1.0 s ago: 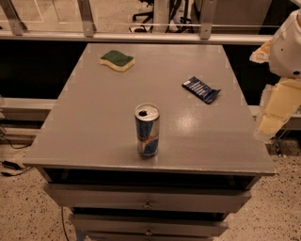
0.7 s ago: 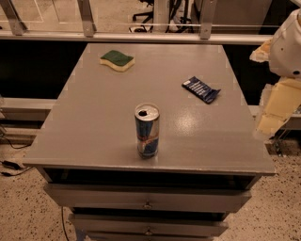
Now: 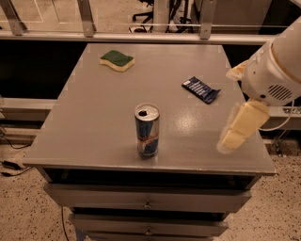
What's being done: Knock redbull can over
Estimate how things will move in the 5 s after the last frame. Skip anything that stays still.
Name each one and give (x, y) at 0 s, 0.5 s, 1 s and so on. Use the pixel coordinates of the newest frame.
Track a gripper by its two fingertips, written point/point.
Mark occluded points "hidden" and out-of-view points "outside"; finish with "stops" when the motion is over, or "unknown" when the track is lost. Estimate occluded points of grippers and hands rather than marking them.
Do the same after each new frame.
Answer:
Red Bull can: (148, 130) (148, 130) (148, 130) (147, 130) (146, 128) (147, 113) (148, 107) (148, 105) (149, 104) (149, 108) (149, 112)
robot gripper: (223, 148)/(228, 75) (191, 153)/(201, 85) (163, 152)/(175, 89) (140, 145)/(153, 93) (126, 133)/(135, 102) (127, 115)/(135, 91) (128, 109)/(136, 88) (130, 110)/(138, 89) (131, 111)/(139, 90) (129, 117)/(138, 94) (127, 126)/(138, 94)

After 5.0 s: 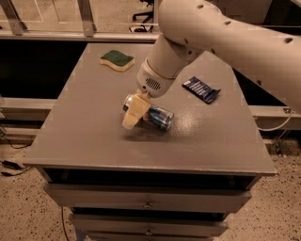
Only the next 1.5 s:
robot gripper: (127, 126)/(138, 94) (130, 132)/(145, 91) (141, 132)/(156, 90) (165, 127)/(177, 85)

